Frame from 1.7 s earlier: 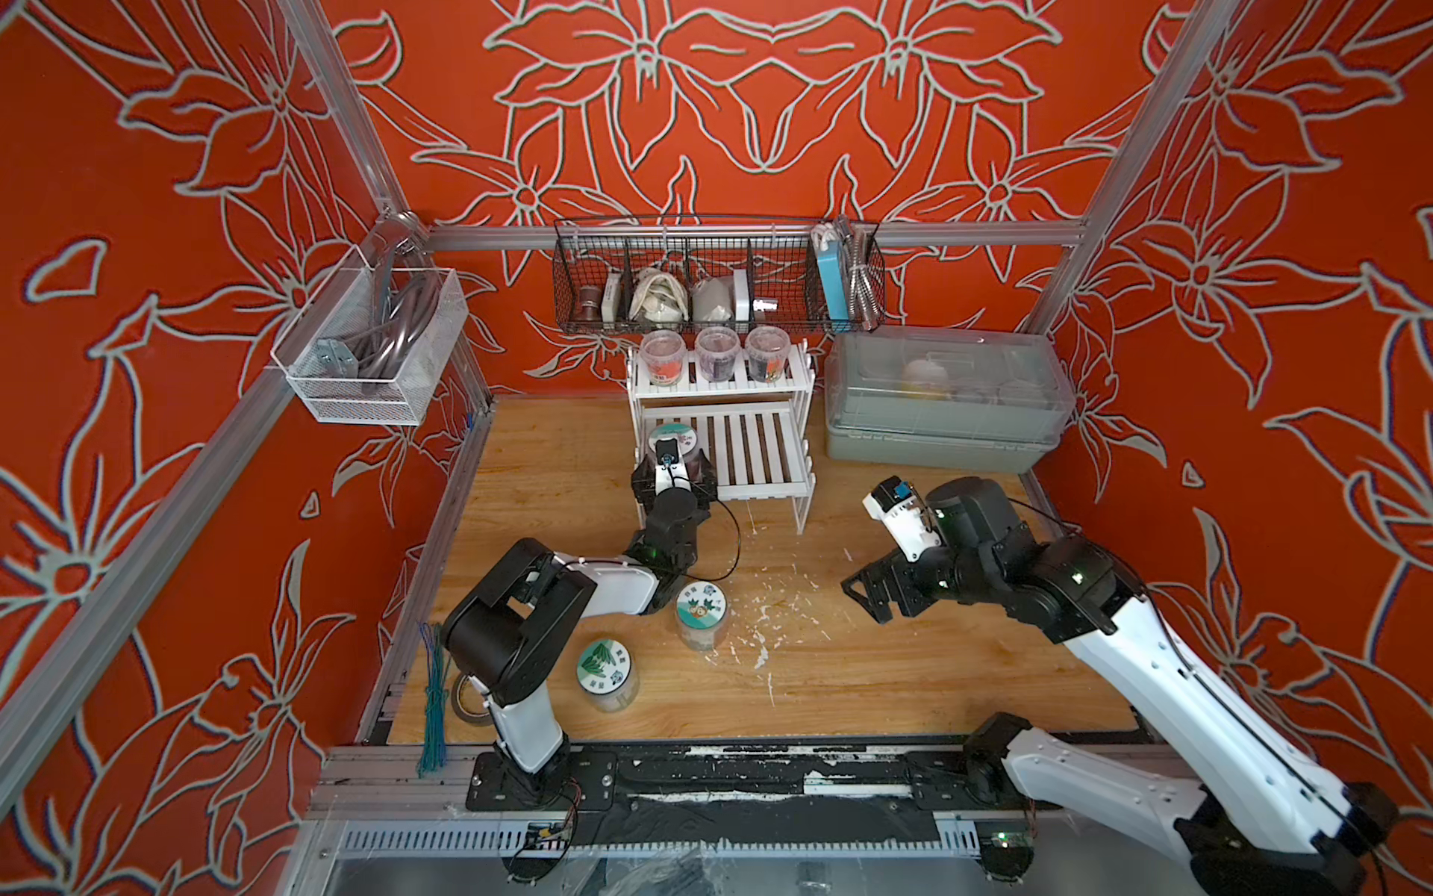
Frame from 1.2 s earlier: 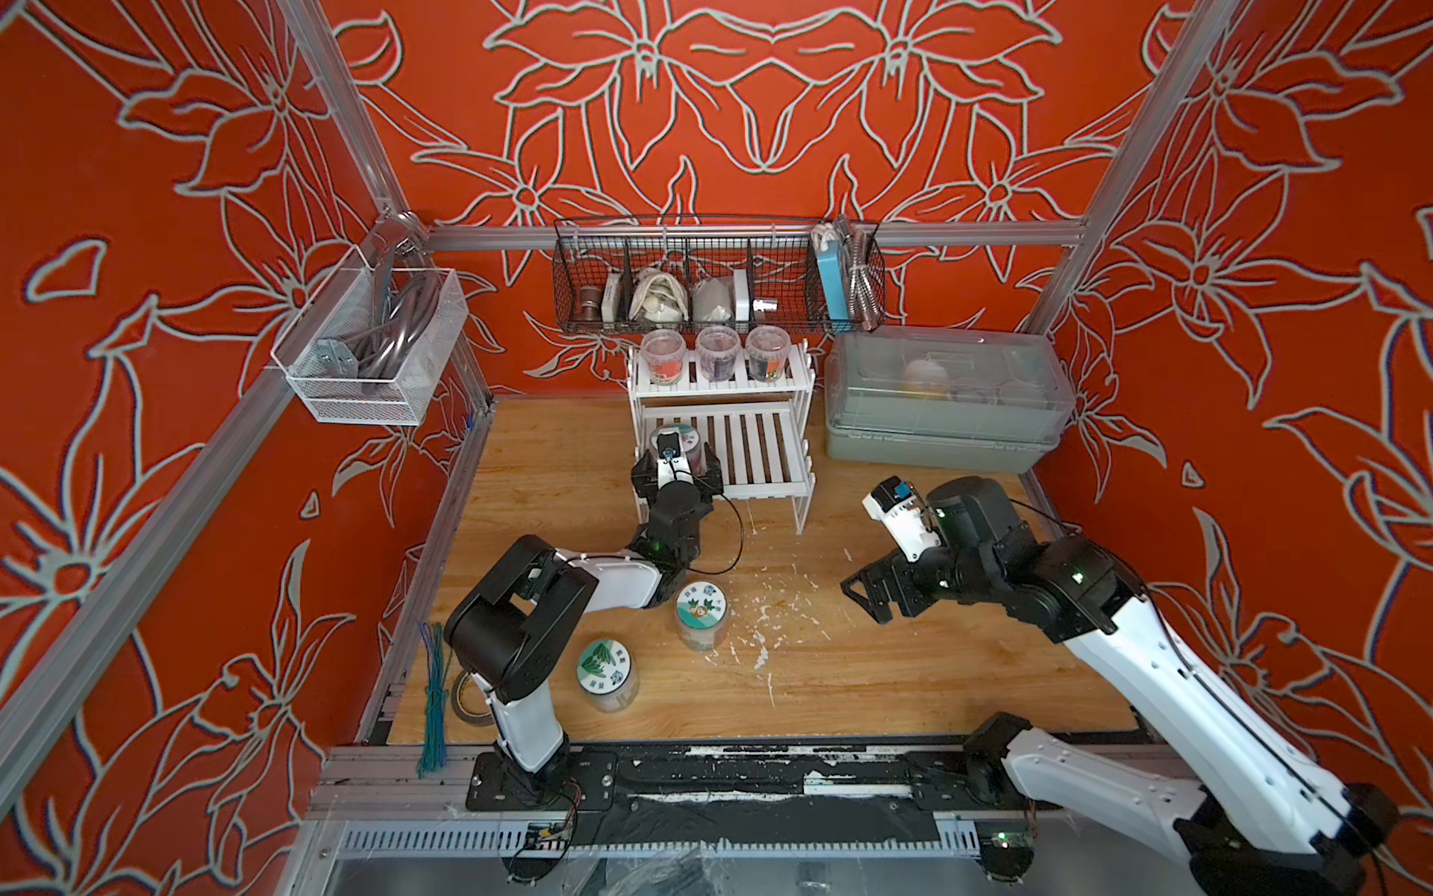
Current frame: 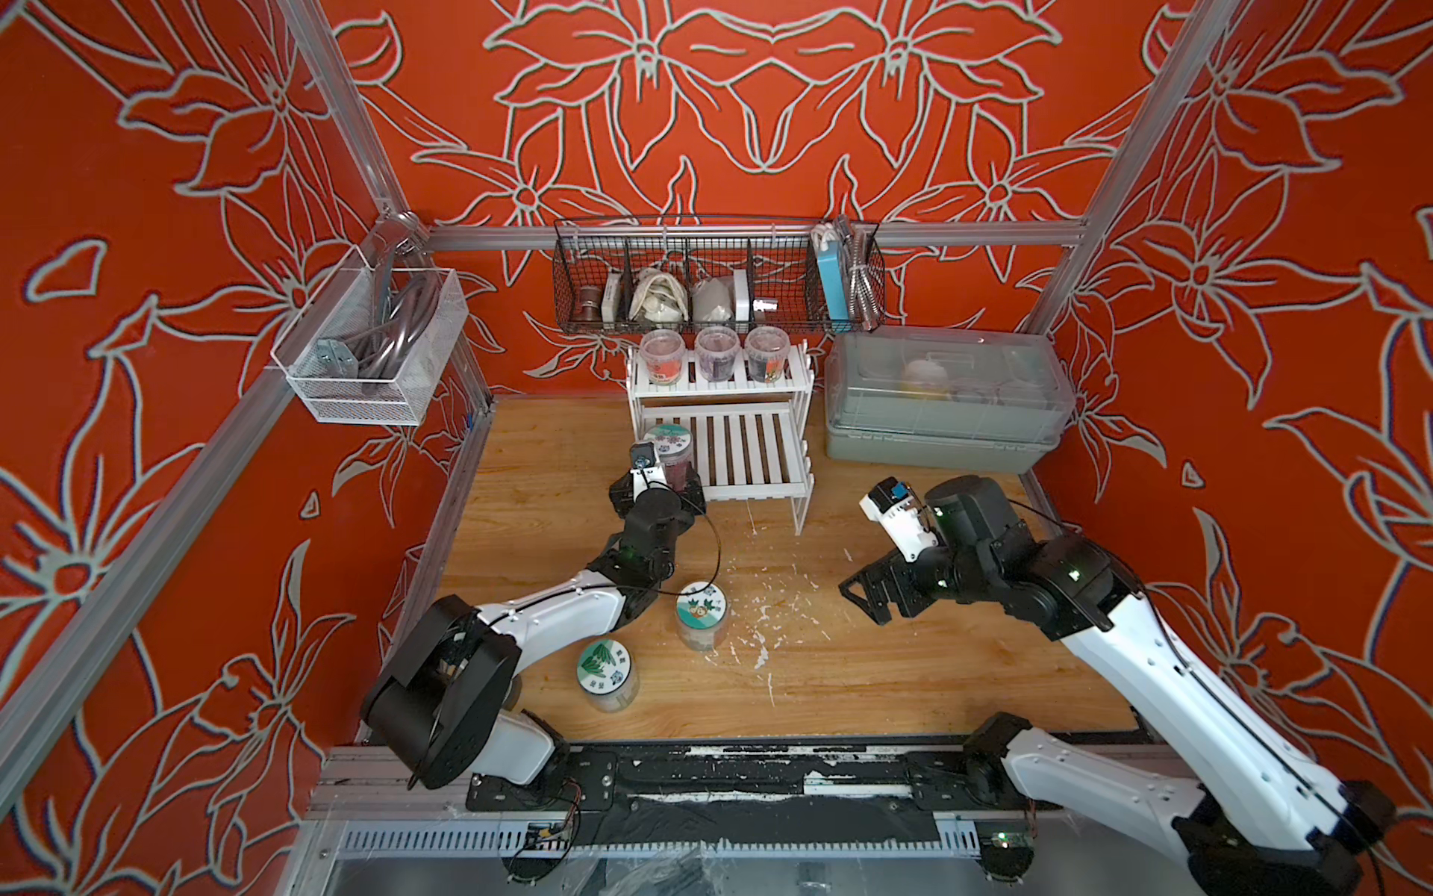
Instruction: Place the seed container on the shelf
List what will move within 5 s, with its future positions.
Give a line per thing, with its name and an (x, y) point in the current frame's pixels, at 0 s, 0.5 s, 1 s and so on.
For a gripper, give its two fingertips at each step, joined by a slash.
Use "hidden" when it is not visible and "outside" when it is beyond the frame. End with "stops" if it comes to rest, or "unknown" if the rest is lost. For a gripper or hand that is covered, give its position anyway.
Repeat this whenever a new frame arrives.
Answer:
robot's left gripper: (634, 471)/(689, 464) (642, 473)/(683, 469) (650, 465)/(690, 462) (652, 461)/(694, 459) (636, 483)/(686, 483) (615, 536)/(672, 541) (608, 584)/(665, 585) (633, 598)/(688, 599) (670, 607)/(725, 622) (673, 599)/(729, 618) (681, 605)/(730, 621)
robot's right gripper: (842, 588)/(889, 559) (841, 590)/(888, 561) (841, 593)/(888, 563) (838, 598)/(883, 569) (826, 591)/(872, 567) (800, 602)/(845, 579) (749, 633)/(791, 599) (729, 638)/(770, 601) (749, 639)/(789, 597) (770, 635)/(810, 595) (772, 636)/(811, 596)

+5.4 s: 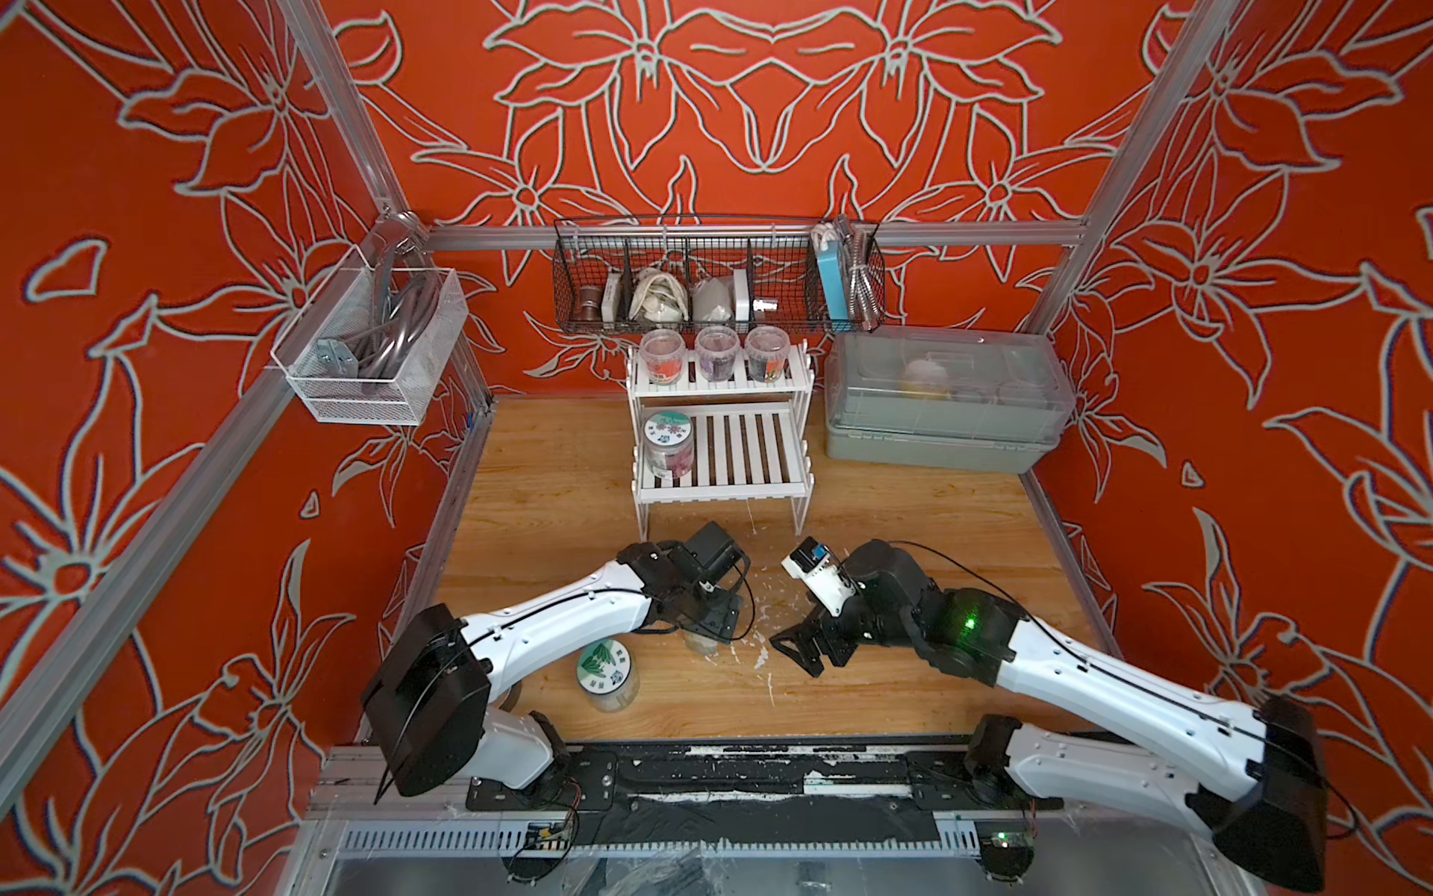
seed container with orange label: (703, 618) (716, 603) (729, 602) (734, 600) (732, 598) (730, 597) (729, 595) (732, 558) (736, 500) (738, 451) (731, 454)
robot's left gripper: (683, 607)/(730, 622) (683, 589)/(731, 592) (695, 598)/(741, 598) (700, 596)/(746, 595) (698, 597)/(743, 594) (697, 597)/(744, 594) (684, 579)/(735, 574) (621, 558)/(673, 547) (602, 564)/(655, 554) stops
robot's right gripper: (772, 641)/(808, 598) (748, 633)/(773, 578) (724, 632)/(747, 574) (715, 634)/(736, 576) (710, 627)/(730, 575) (711, 625)/(729, 576) (714, 627)/(732, 577) (719, 594)/(745, 549) (717, 514)/(752, 482) (717, 469)/(754, 444) (709, 468)/(745, 445)

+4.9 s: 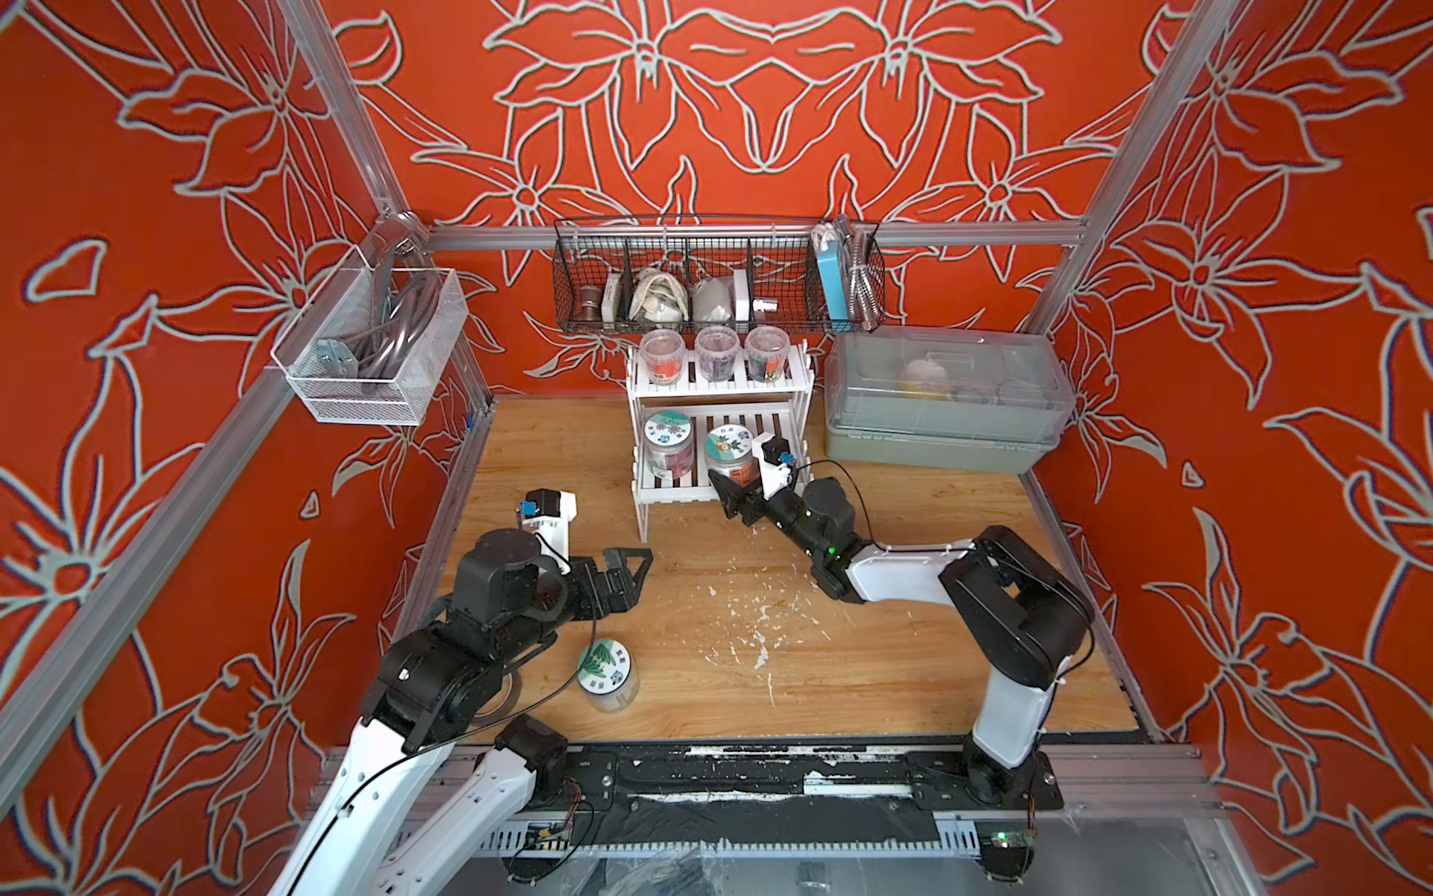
robot's left gripper: (596, 562)/(651, 555) (595, 567)/(649, 560) (594, 568)/(648, 561) (593, 568)/(647, 561) (592, 568)/(647, 562) (592, 568)/(647, 562) (592, 568)/(647, 562) (596, 575)/(652, 569) (593, 604)/(654, 596) (588, 645)/(654, 633) (566, 672)/(632, 654)
robot's right gripper: (711, 470)/(747, 447) (704, 461)/(739, 438) (702, 457)/(737, 436) (704, 450)/(739, 431) (699, 451)/(738, 430) (696, 452)/(737, 427) (704, 453)/(747, 423) (719, 477)/(759, 443) (740, 531)/(774, 503) (756, 582)/(793, 566) (750, 590)/(787, 575)

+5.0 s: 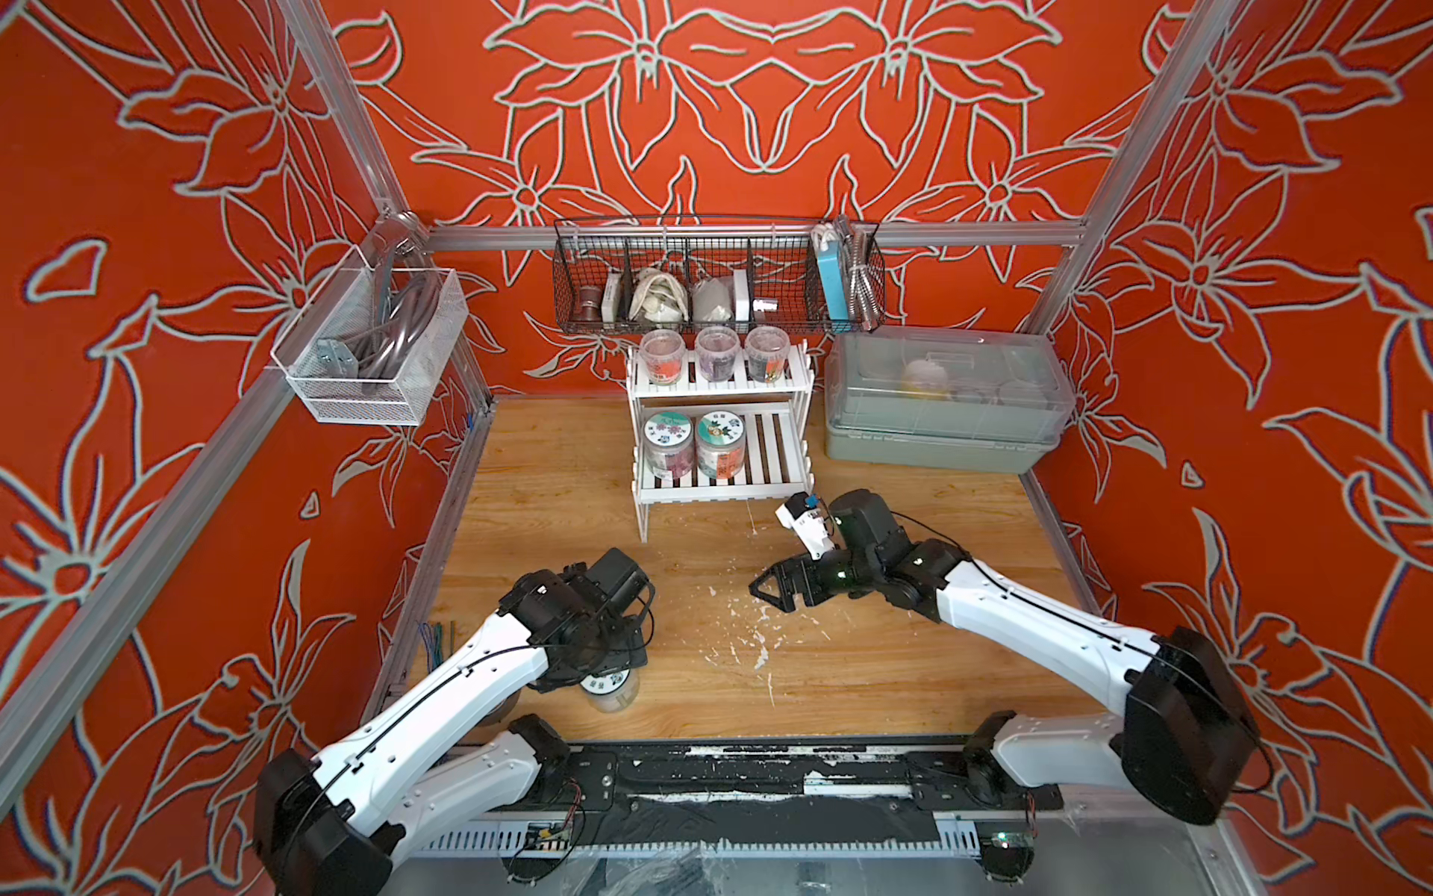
seed container with green label: (607, 674) (607, 674) (615, 674) (619, 673) (623, 668) (633, 645) (654, 631) (667, 628) stops
robot's left gripper: (565, 672)/(630, 654) (575, 682)/(639, 659) (583, 683)/(646, 661) (587, 680)/(647, 661) (592, 679)/(646, 662) (603, 649)/(659, 636) (620, 638)/(673, 622) (634, 634)/(685, 613) stops
robot's right gripper: (751, 590)/(787, 574) (750, 594)/(786, 580) (747, 592)/(781, 578) (748, 595)/(783, 581) (749, 597)/(783, 581) (751, 602)/(772, 562) (716, 664)/(723, 596) (683, 673)/(697, 602) (674, 661)/(694, 590) (664, 662)/(683, 590) (655, 656)/(675, 584)

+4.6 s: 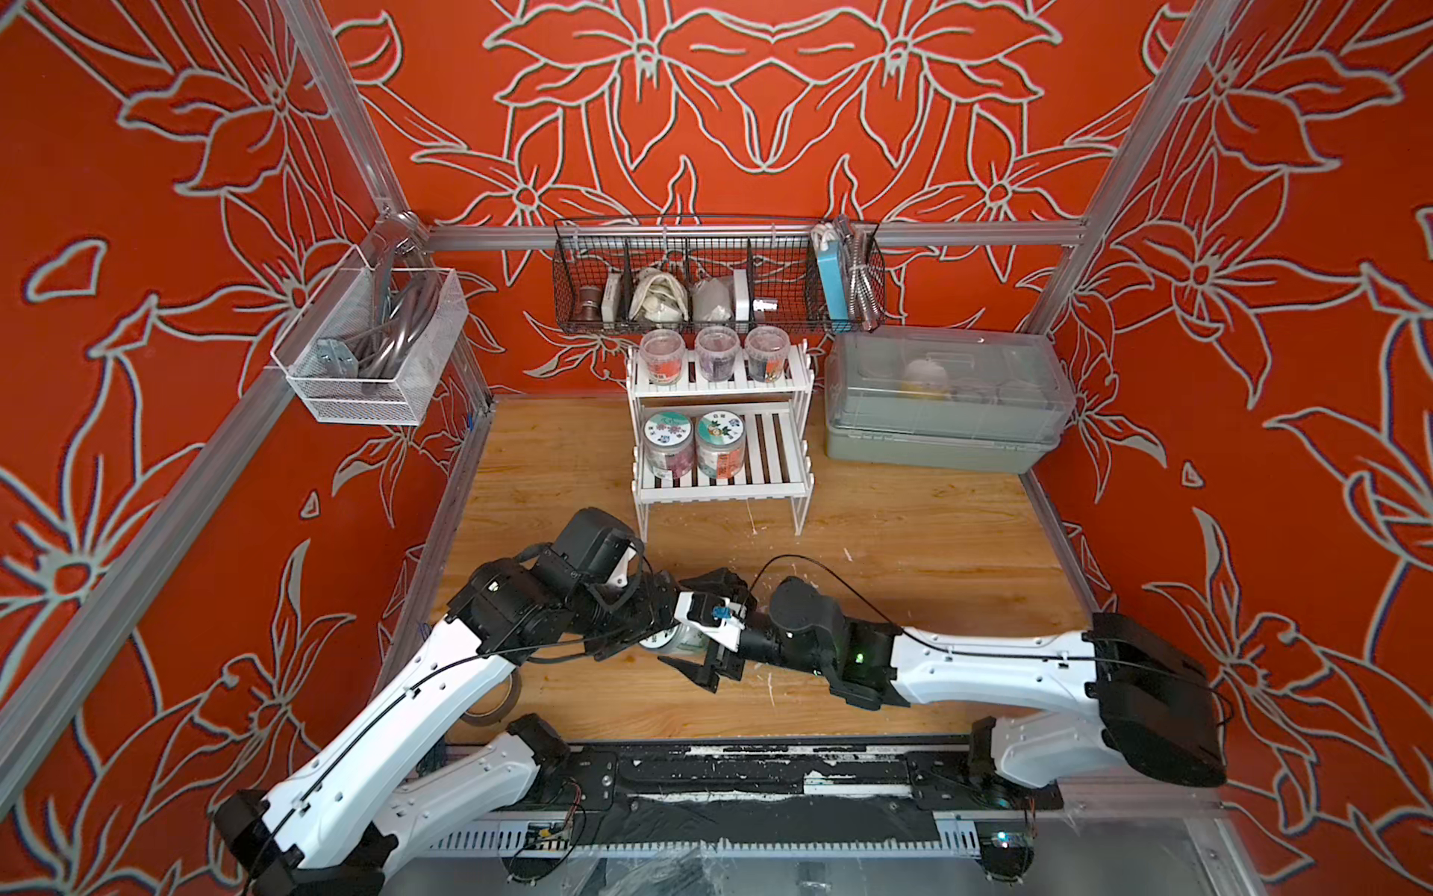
seed container with green label: (676, 632) (678, 632) (680, 632) (676, 629) (677, 625) (697, 613) (752, 557) (792, 497) (794, 465) (779, 454) (775, 446)
robot's left gripper: (644, 636)/(692, 612) (642, 636)/(690, 612) (646, 635)/(693, 611) (645, 635)/(692, 610) (642, 633)/(691, 607) (634, 607)/(687, 579) (595, 598)/(646, 568) stops
robot's right gripper: (660, 659)/(680, 586) (654, 656)/(675, 584) (666, 660)/(687, 588) (663, 656)/(684, 586) (663, 651)/(681, 589) (684, 649)/(702, 591) (740, 581)/(770, 538) (783, 514)/(823, 489) (774, 478)/(814, 460) (758, 467)/(796, 451) (754, 459)/(792, 443)

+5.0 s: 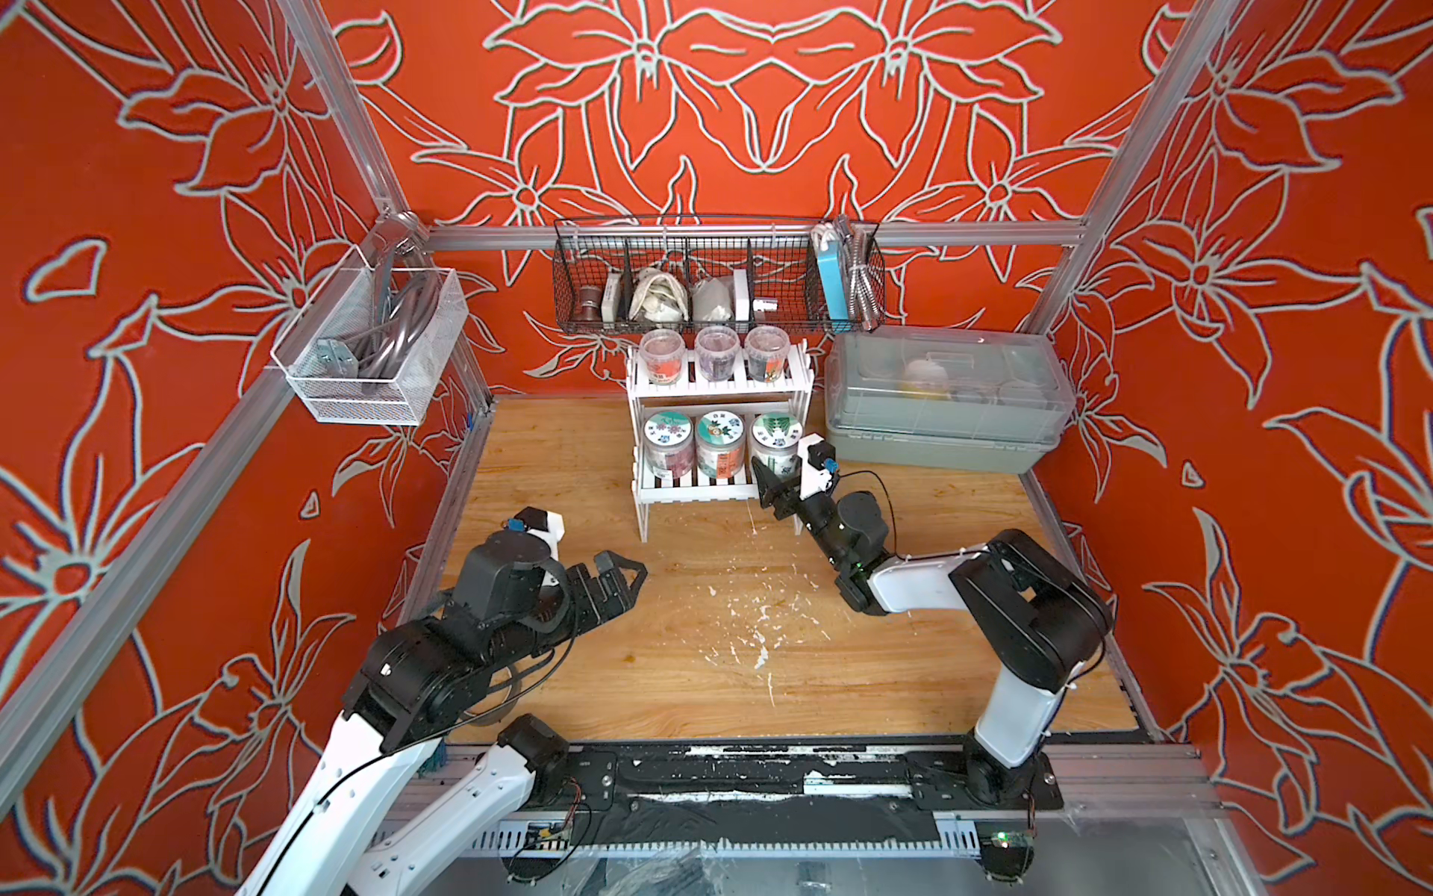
robot's right gripper: (754, 459)/(792, 443) (750, 462)/(787, 444) (750, 469)/(787, 450) (751, 470)/(788, 451) (750, 471)/(790, 450) (749, 473)/(793, 450) (753, 469)/(799, 446) (768, 474)/(808, 454) (764, 489)/(790, 472) (754, 474)/(780, 459) (756, 476)/(787, 459)

